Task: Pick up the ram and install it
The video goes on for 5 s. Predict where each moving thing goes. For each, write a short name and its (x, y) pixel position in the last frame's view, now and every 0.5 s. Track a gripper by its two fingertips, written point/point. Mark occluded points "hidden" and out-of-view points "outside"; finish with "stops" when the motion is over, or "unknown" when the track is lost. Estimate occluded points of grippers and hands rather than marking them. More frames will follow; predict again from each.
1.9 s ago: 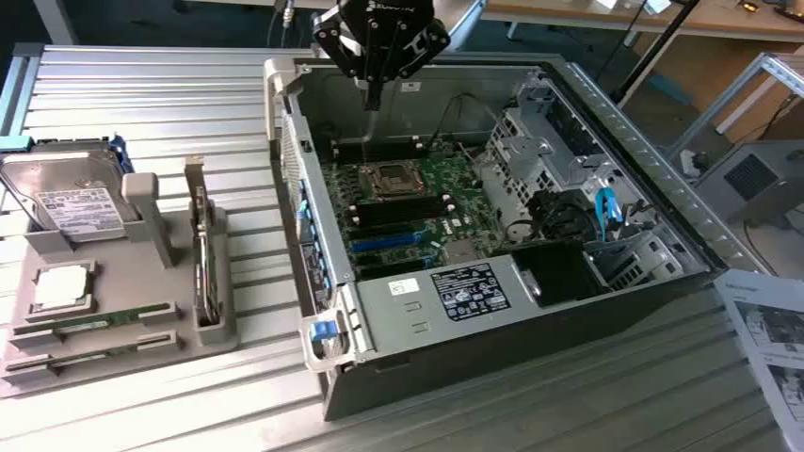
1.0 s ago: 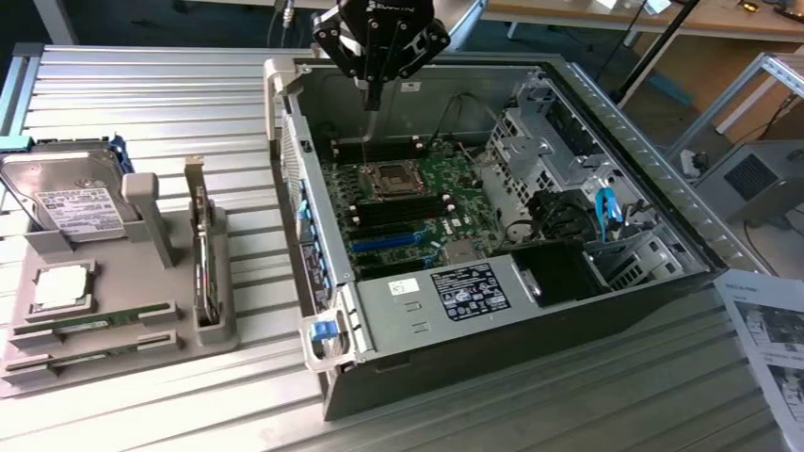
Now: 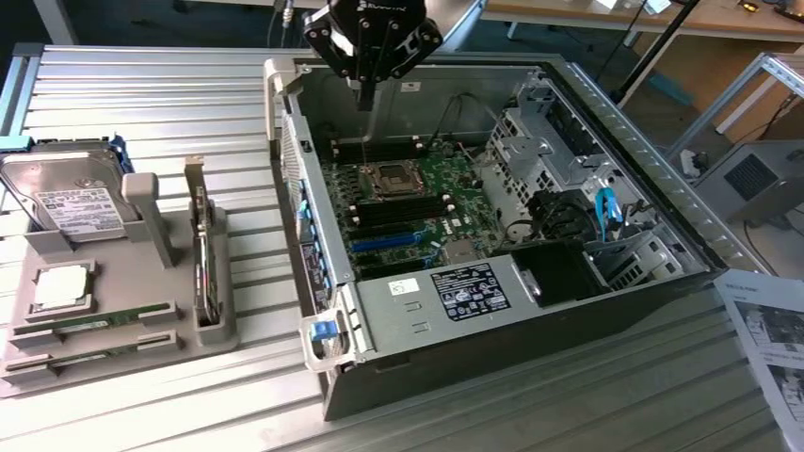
gripper: (362, 106)/(362, 106) (350, 107)/(350, 107) (336, 107)/(336, 107) (317, 109)/(317, 109) (301, 110)/(301, 110) (285, 111)/(284, 111) (267, 112)/(267, 112) (254, 113)/(254, 113) (243, 113)/(242, 113) (232, 114)/(231, 114) (220, 115)/(220, 115)

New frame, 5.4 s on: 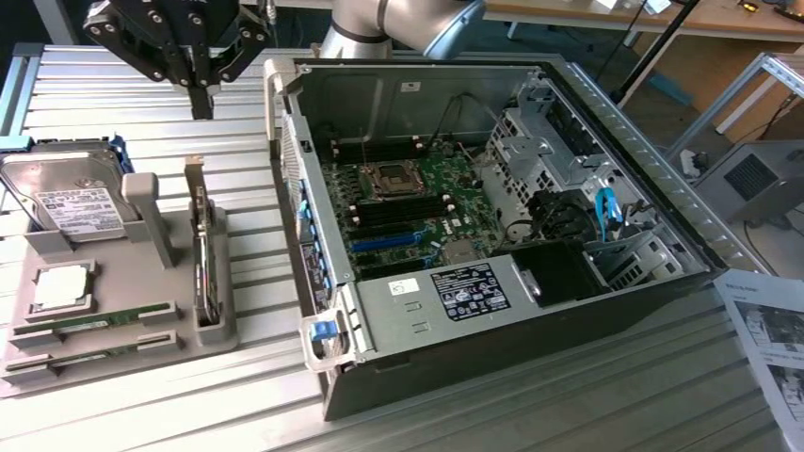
gripper: (208, 116)/(207, 116) (189, 118)/(188, 118) (171, 119)/(171, 119) (151, 121)/(151, 121) (130, 123)/(129, 123) (109, 124)/(108, 124) (98, 125)/(97, 125) (98, 125)/(97, 125) (97, 130)/(96, 130) (96, 138)/(95, 138) (94, 149)/(93, 149)

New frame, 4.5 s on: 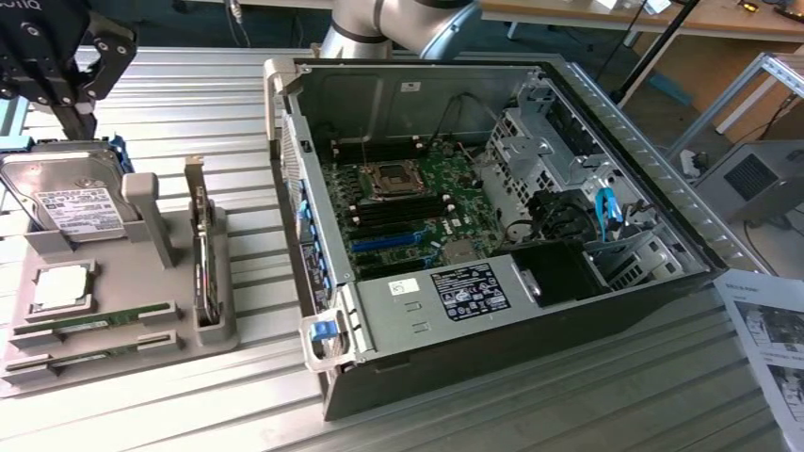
gripper: (96, 138)/(95, 138) (94, 149)/(93, 149) (92, 159)/(91, 159) (90, 167)/(89, 167) (88, 175)/(88, 176) (87, 184)/(86, 184) stops

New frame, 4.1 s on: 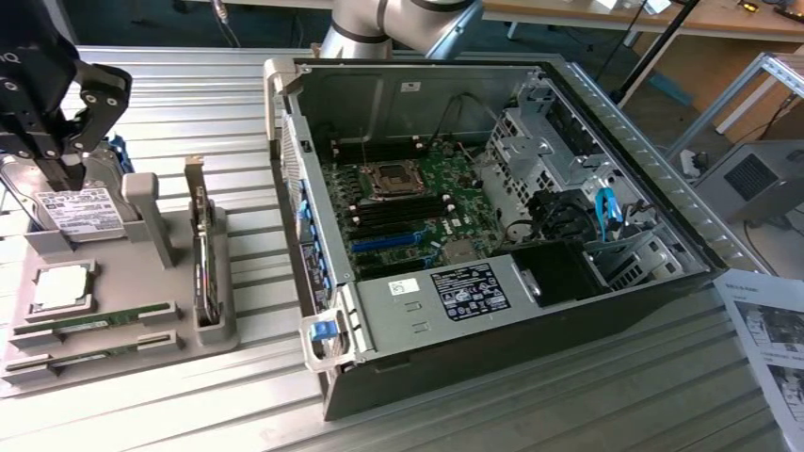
gripper: (86, 186)/(85, 186) (84, 186)/(83, 186) (84, 186)/(83, 186) (84, 186)/(83, 186) (82, 192)/(81, 192) (80, 200)/(79, 200) (79, 201)/(78, 201) (81, 207)/(80, 207) (83, 222)/(82, 223) (84, 233)/(83, 233) (85, 244)/(85, 244)

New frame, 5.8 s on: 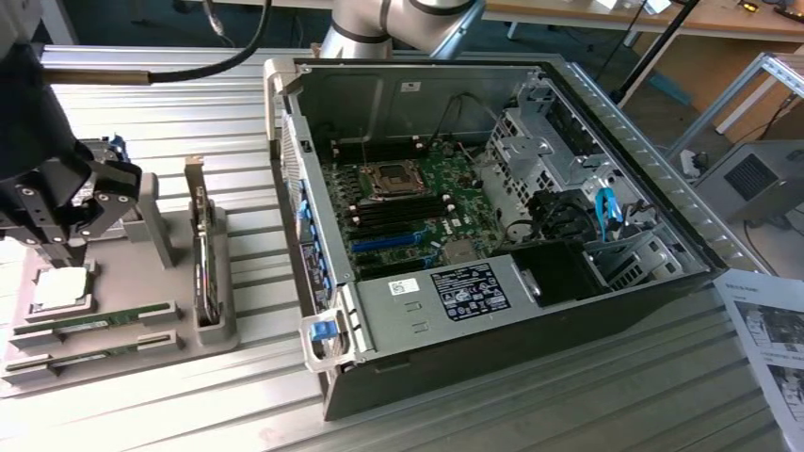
gripper: (87, 260)/(86, 260) (88, 271)/(87, 271) (88, 281)/(87, 281) (88, 282)/(87, 282) (88, 283)/(87, 283) (88, 283)/(87, 283) (89, 282)/(88, 282) (89, 283)/(88, 283) (91, 287)/(91, 287) (94, 292)/(93, 292) (95, 293)/(94, 293)

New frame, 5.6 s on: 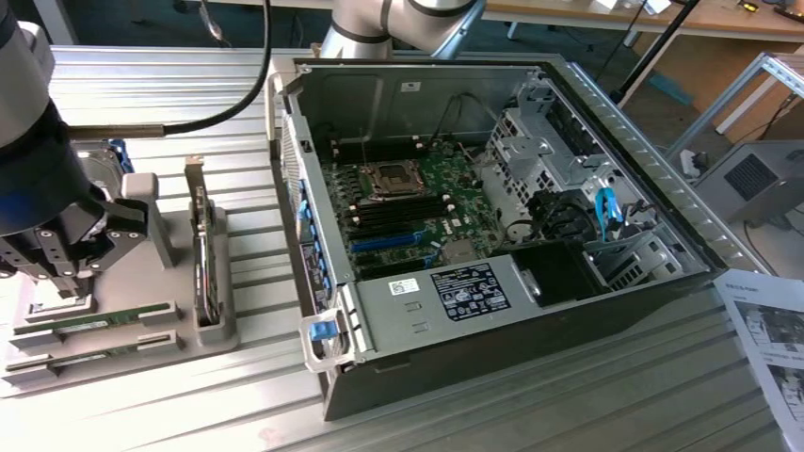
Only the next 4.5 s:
gripper: (93, 290)/(92, 290) (87, 283)/(86, 283) (80, 273)/(79, 274) (73, 264)/(72, 265) (73, 261)/(72, 261) (75, 242)/(74, 242) (77, 227)/(76, 228) (78, 217)/(77, 217) stops

